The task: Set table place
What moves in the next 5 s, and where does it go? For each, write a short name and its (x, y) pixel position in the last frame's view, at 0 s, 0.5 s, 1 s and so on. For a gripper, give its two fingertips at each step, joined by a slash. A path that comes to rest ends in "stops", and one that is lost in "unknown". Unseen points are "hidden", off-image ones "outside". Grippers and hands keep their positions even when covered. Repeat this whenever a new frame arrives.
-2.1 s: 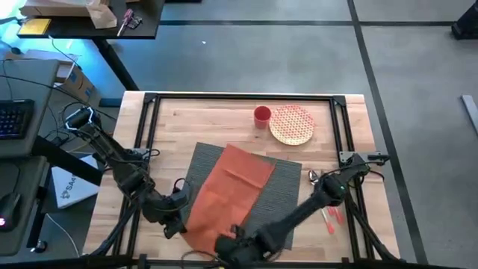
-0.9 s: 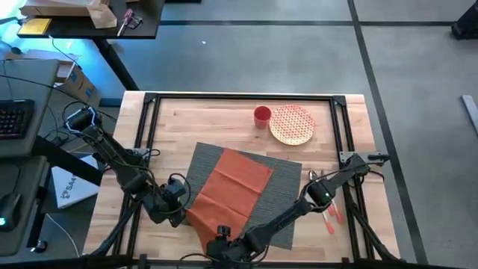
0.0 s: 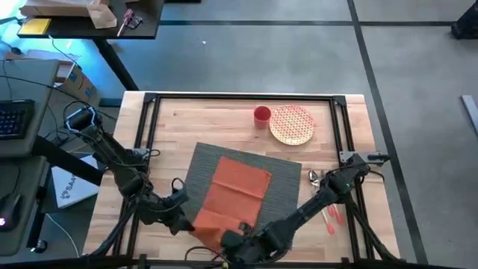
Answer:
orange cloth napkin: (231, 205) (236, 188) (236, 188) (237, 188) (237, 188) (237, 188) (237, 188) (237, 188) (236, 188) (235, 187) (231, 180)
left gripper: (195, 228)/(193, 230) (214, 183)/(213, 185) (216, 178)/(215, 180) (219, 173)/(217, 175) (221, 168)/(219, 171) (223, 166)/(222, 169) (223, 160)/(220, 168) (220, 173)/(214, 179) (218, 180)/(212, 186) (216, 181)/(212, 185) (210, 183)/(208, 186)
right gripper: (222, 254)/(223, 251) (232, 220)/(232, 217) (240, 209)/(241, 206) (248, 197)/(249, 194) (255, 188)/(255, 185) (254, 184)/(255, 181) (255, 185)/(258, 176) (256, 190)/(258, 180) (256, 200)/(258, 192) (256, 197)/(257, 192) (253, 193)/(254, 189)

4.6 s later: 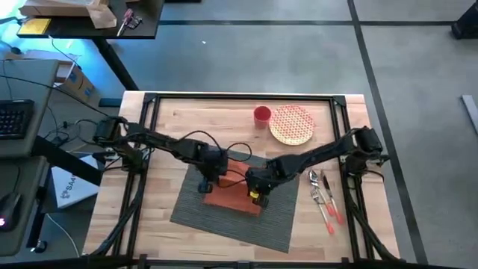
orange cloth napkin: (235, 187) (230, 179) (229, 177) (228, 183) (229, 188) (232, 191) (235, 194) stops
left gripper: (215, 181)/(212, 185) (209, 183)/(207, 186) (206, 185)/(205, 188) (204, 188)/(203, 191) (206, 185)/(205, 187) (211, 182)/(210, 185) (216, 183)/(212, 188) (219, 187)/(215, 192) (220, 192)/(218, 196) stops
right gripper: (256, 196)/(257, 192) (252, 192)/(253, 189) (249, 191)/(250, 188) (250, 196)/(250, 193) (253, 194)/(253, 191) (256, 191)/(257, 188) (257, 190)/(258, 185) (259, 196)/(260, 190) (262, 203)/(261, 197) (264, 209)/(262, 203) (264, 211)/(263, 207)

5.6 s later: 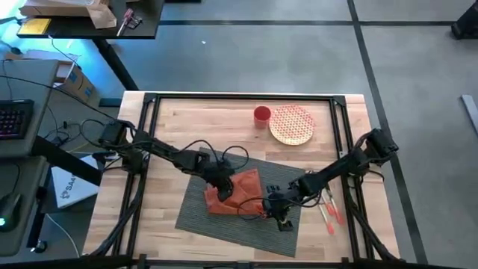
orange cloth napkin: (235, 194) (228, 165) (222, 136) (218, 117) (225, 148) (229, 178) stops
left gripper: (224, 194)/(222, 196) (214, 157)/(212, 159) (203, 120)/(202, 123) (198, 101)/(196, 104) (211, 163)/(209, 166) (210, 200)/(208, 204) (216, 182)/(212, 189) (215, 173)/(210, 182) (213, 171)/(209, 180) (214, 172)/(209, 180) (210, 173)/(206, 181)
right gripper: (264, 214)/(263, 211) (259, 168)/(259, 165) (255, 122)/(255, 119) (253, 97)/(253, 94) (257, 160)/(257, 157) (253, 171)/(254, 165) (246, 164)/(248, 157) (244, 161)/(246, 154) (244, 160)/(247, 153) stops

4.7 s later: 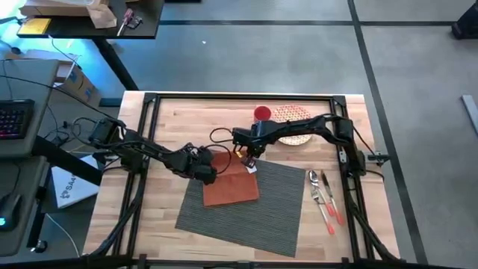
orange cloth napkin: (230, 178) (230, 177) (230, 177) (230, 178) (216, 179) (202, 180) (199, 174) (196, 137) (211, 165) (223, 190) (223, 196)
left gripper: (214, 172)/(209, 179) (207, 174)/(203, 182) (211, 182)/(207, 188) (211, 185)/(209, 188) (207, 190)/(205, 192) (203, 195)/(202, 197) (194, 180)/(193, 182) (197, 141)/(196, 143) (210, 178)/(209, 180) (220, 206)/(218, 209) (219, 202)/(214, 206)
right gripper: (244, 158)/(246, 153) (246, 156)/(248, 150) (243, 172)/(244, 165) (243, 173)/(243, 167) (239, 178)/(240, 170) (235, 183)/(236, 174) (245, 192)/(245, 183) (249, 201)/(249, 191) (251, 204)/(250, 195) (252, 207)/(252, 198) (253, 210)/(255, 200)

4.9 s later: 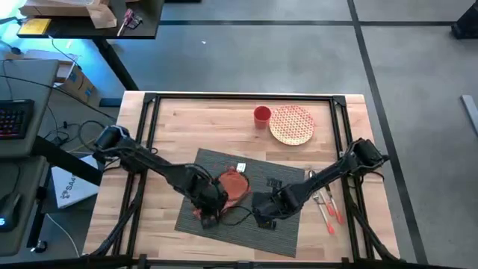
orange cloth napkin: (223, 195) (223, 200) (224, 201) (227, 203) (212, 195) (208, 194) (209, 197) (209, 197) stops
gray woven placemat: (243, 200) (243, 200) (243, 200) (247, 201) (247, 201) (246, 200) (246, 200) (246, 200) (246, 200) (254, 203) (252, 202)
left gripper: (217, 204)/(214, 208) (224, 193)/(217, 201) (224, 194)/(218, 201) (226, 196)/(222, 201) (210, 191)/(208, 194) (209, 187)/(205, 193) (210, 189)/(205, 197) (209, 186)/(204, 194) (208, 183)/(202, 191) (214, 185)/(211, 190) (208, 188)/(205, 192)

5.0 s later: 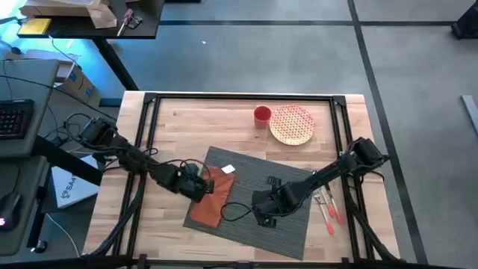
orange cloth napkin: (213, 197) (206, 199) (198, 202) (193, 204) (193, 204) (193, 204) (190, 205) (193, 205) stops
gray woven placemat: (252, 202) (247, 200) (242, 199) (238, 197) (238, 201) (238, 202) (235, 201) (236, 195) stops
left gripper: (208, 188)/(205, 192) (206, 189)/(203, 193) (203, 190)/(200, 193) (201, 191)/(198, 194) (204, 191)/(201, 194) (204, 191)/(201, 194) (203, 195)/(200, 198) (204, 193)/(200, 198) (212, 171)/(205, 178) (219, 150)/(211, 158) (222, 138)/(214, 147)
right gripper: (253, 208)/(255, 198) (253, 200)/(254, 192) (252, 193)/(254, 187) (252, 185)/(253, 181) (253, 191)/(254, 186) (265, 179)/(267, 174) (276, 186)/(278, 181) (277, 166)/(280, 159) (293, 148)/(296, 140) (300, 139)/(302, 132) (301, 131)/(302, 127)

